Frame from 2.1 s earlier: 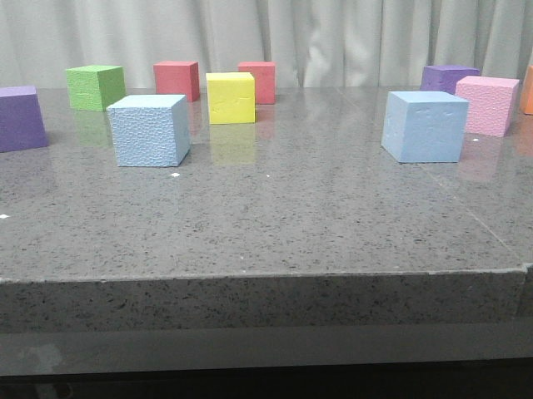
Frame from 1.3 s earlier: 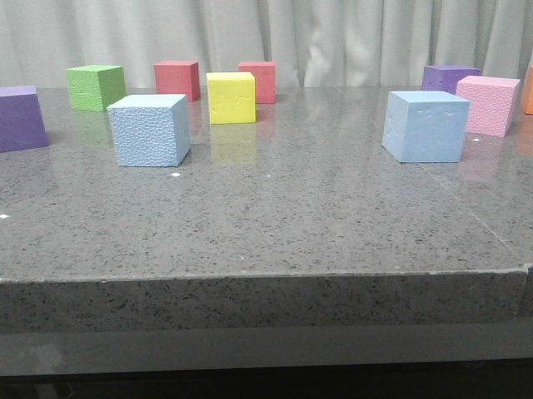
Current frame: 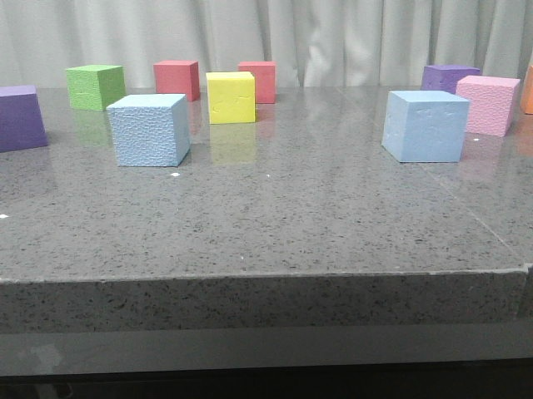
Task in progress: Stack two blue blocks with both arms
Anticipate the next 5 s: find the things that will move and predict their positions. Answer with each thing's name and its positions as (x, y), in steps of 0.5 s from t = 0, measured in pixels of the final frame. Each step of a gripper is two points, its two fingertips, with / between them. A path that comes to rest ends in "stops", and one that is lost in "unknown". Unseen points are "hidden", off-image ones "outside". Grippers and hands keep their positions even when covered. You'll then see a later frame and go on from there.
smooth light blue block: (426, 126) (426, 126) (426, 126) (426, 126) (426, 126) (426, 126) (421, 113) (381, 101) (305, 110) (290, 123) (288, 133)
robot's right gripper: outside outside outside outside outside (391, 32)/(453, 40) (375, 110)/(421, 115) (325, 38)/(372, 49) (253, 85)/(303, 89) (245, 102)/(296, 106) (245, 85)/(306, 90)

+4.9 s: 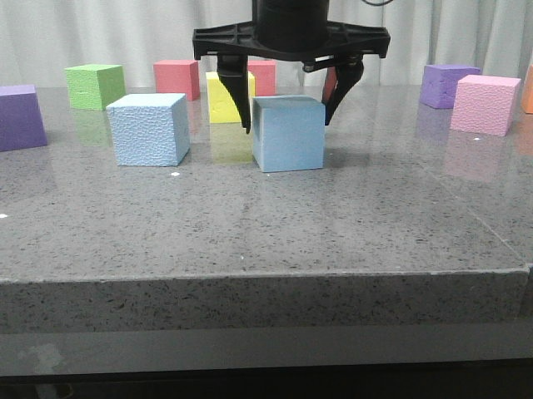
textured light blue block: (149, 130) (149, 130) (149, 130) (149, 130) (149, 130) (149, 130) (149, 130) (149, 130) (149, 130) (153, 118) (206, 77)
robot's left gripper: outside outside outside outside outside outside outside (113, 22)/(177, 29) (139, 86)/(201, 86) (156, 95)/(198, 94) outside
robot's right gripper: (242, 102)/(301, 106) outside outside outside outside stops

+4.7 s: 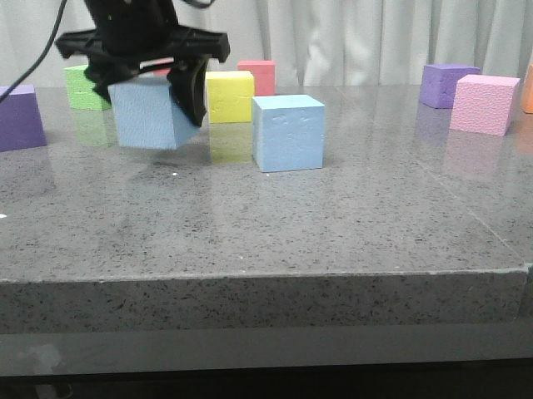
textured light blue block: (155, 111) (233, 59) (293, 26) (288, 60) (286, 70) stops
robot's left gripper: (160, 77)/(201, 77) outside outside (312, 6)/(325, 20) (307, 25)/(322, 41) outside outside outside outside outside outside

